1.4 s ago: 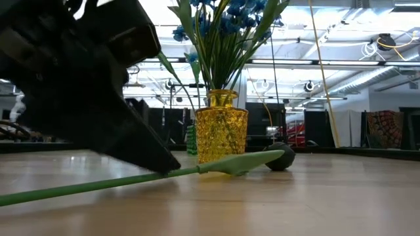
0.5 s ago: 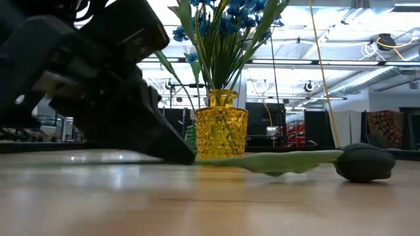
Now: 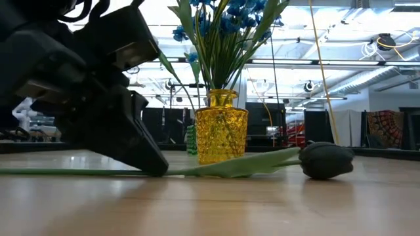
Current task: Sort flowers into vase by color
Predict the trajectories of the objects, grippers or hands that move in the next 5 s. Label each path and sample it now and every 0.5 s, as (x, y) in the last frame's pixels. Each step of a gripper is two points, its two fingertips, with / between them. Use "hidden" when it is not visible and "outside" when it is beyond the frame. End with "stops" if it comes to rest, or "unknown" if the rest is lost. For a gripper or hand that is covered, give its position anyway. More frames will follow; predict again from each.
robot's left gripper: (163, 172)/(163, 173) (165, 171)/(159, 178) (172, 138)/(172, 138) outside outside outside outside outside outside outside outside

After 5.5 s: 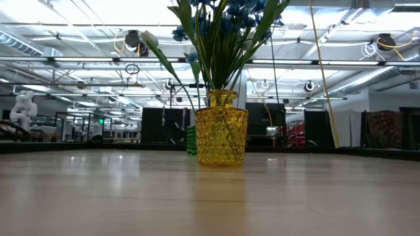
black tulip with green stem: hidden hidden (210, 23) (214, 28) (215, 32) (215, 41) (224, 45) (235, 49) (246, 52) (249, 50) (251, 49)
yellow glass vase: (222, 130) (222, 130) (222, 130) (222, 130) (222, 130) (222, 130) (229, 130) (238, 130) (247, 130) (251, 130) (253, 130)
robot's right gripper: outside outside outside outside outside outside outside/(225, 8) (250, 2)/(251, 17) outside/(252, 13) outside outside

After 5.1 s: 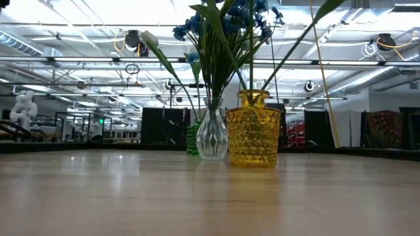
black tulip with green stem: (251, 49) (251, 49) (251, 49) (251, 49) (253, 49) (242, 49) (239, 49) stops
yellow glass vase: (253, 130) (253, 130) (253, 130) (253, 130) (253, 130) (239, 130) (234, 130) stops
robot's left gripper: outside outside outside outside outside outside outside outside (109, 20)/(108, 19) (105, 55)/(105, 54) (103, 66)/(102, 65)
robot's right gripper: outside outside outside outside outside outside outside outside (343, 27)/(343, 27) (333, 64)/(333, 64) (324, 60)/(324, 60)

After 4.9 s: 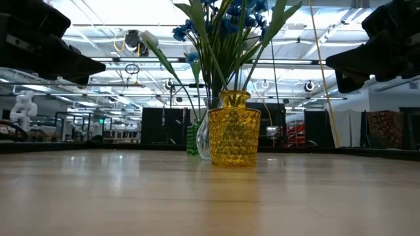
robot's left gripper: (104, 67)/(103, 66) (106, 70)/(106, 70) (111, 63)/(110, 63) (107, 65)/(106, 65) (105, 62)/(104, 62) stops
robot's right gripper: (326, 60)/(326, 60) (312, 67)/(312, 67) (306, 68)/(306, 68) (317, 65)/(317, 65) (322, 60)/(322, 60) (330, 54)/(330, 54) (336, 58)/(336, 58) stops

